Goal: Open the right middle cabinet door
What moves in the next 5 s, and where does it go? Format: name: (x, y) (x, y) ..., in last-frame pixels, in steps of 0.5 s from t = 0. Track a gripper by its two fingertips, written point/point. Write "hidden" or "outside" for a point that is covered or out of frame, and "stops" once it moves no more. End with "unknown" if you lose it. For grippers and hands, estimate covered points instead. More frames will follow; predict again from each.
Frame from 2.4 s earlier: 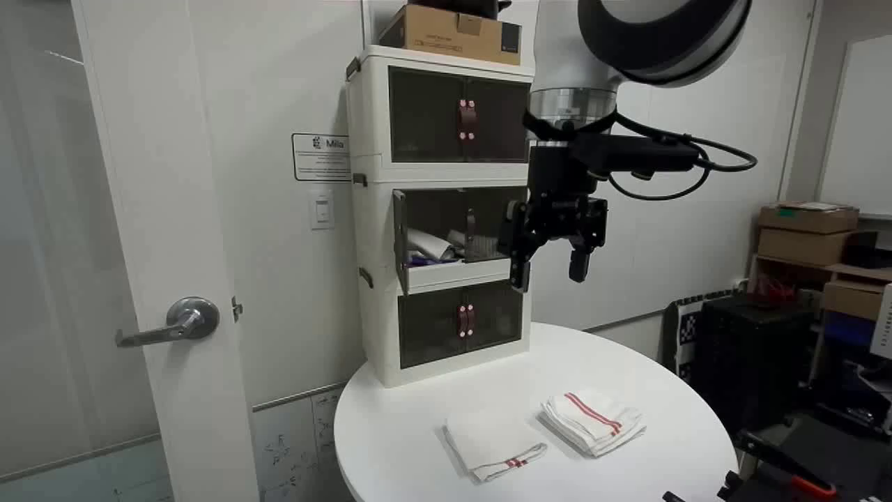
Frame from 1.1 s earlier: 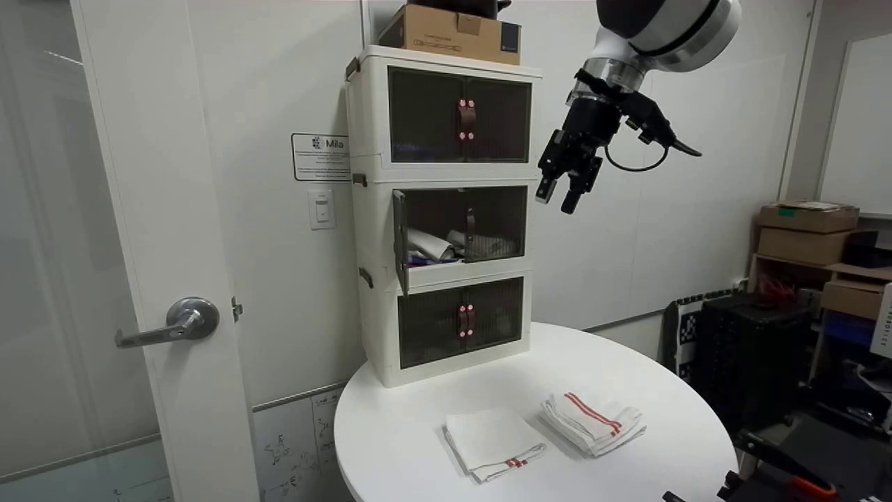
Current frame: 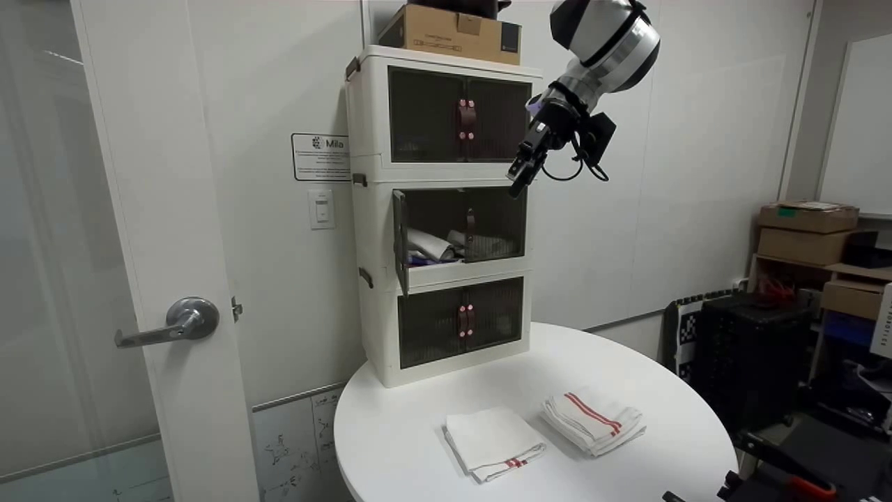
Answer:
gripper: (512, 198)/(511, 182) (505, 195)/(504, 180) (511, 193)/(505, 184) (492, 204)/(482, 197) (489, 223)/(480, 220) (481, 227)/(472, 226) (480, 232)/(471, 230) (470, 231)/(462, 229) (470, 232)/(467, 232) (471, 235)/(471, 235) (475, 236)/(474, 236)

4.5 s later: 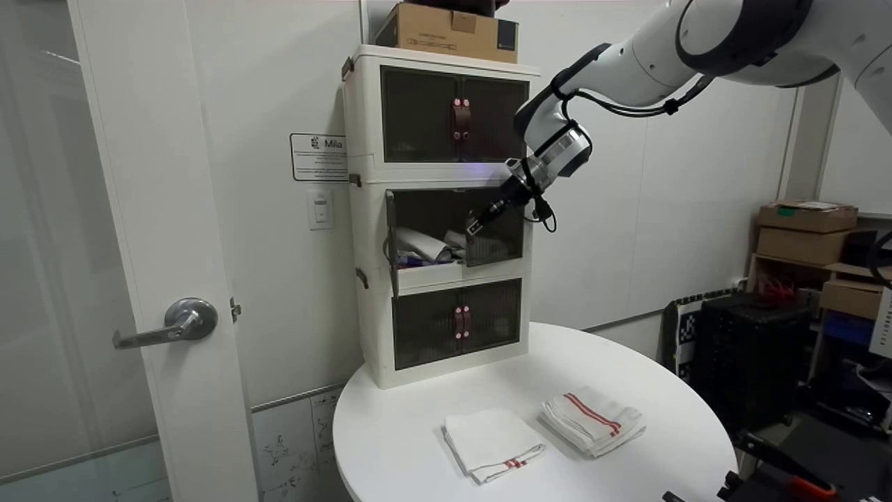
gripper: (470, 235)/(470, 235) (475, 236)/(474, 236) (477, 233)/(473, 233) (497, 222)/(488, 220) (488, 194)/(475, 185) (493, 183)/(470, 176) (500, 175)/(472, 171) (496, 192)/(466, 190) (505, 188)/(473, 192) (498, 186)/(466, 190) (489, 187)/(456, 188)

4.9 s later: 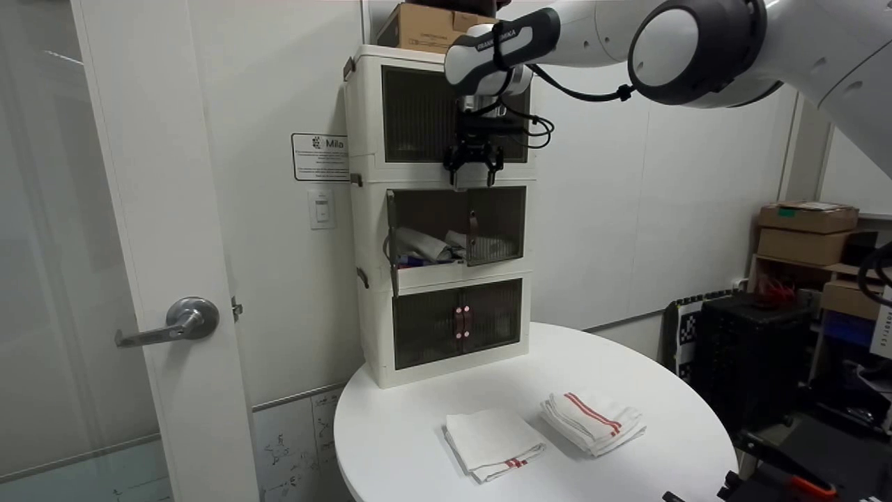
gripper: (489, 186)/(457, 187) (493, 192)/(460, 192) (503, 196)/(470, 197) (513, 188)/(481, 188) (520, 190)/(488, 189) (493, 174)/(461, 168) (489, 191)/(457, 186) (499, 211)/(468, 208) (497, 210)/(465, 206) (500, 209)/(468, 206) (512, 208)/(479, 205)

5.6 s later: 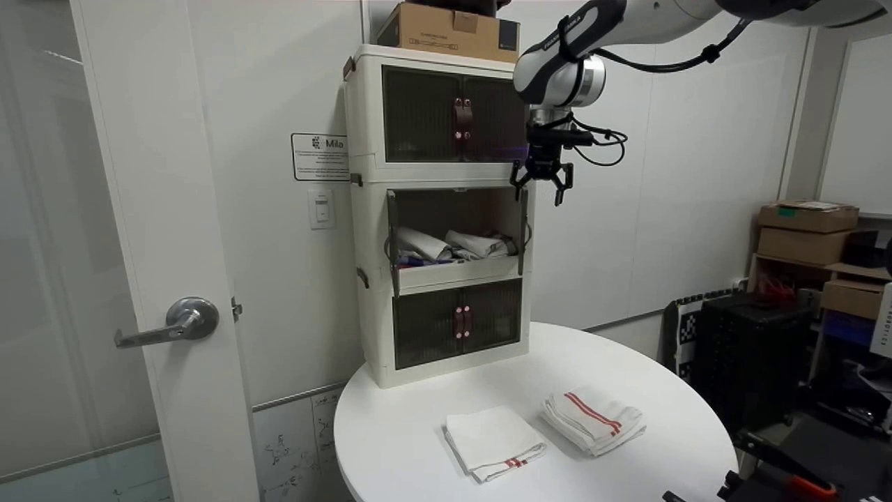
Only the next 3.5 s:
translucent dark cabinet door with strap handle: (524, 230) (540, 229) (550, 229) stops
gripper: (557, 206)/(522, 204) (581, 205)/(550, 206) (592, 190)/(572, 193) (574, 185)/(562, 189) (545, 165)/(527, 163) (517, 177)/(491, 180) (524, 209)/(493, 213) (518, 214)/(487, 215)

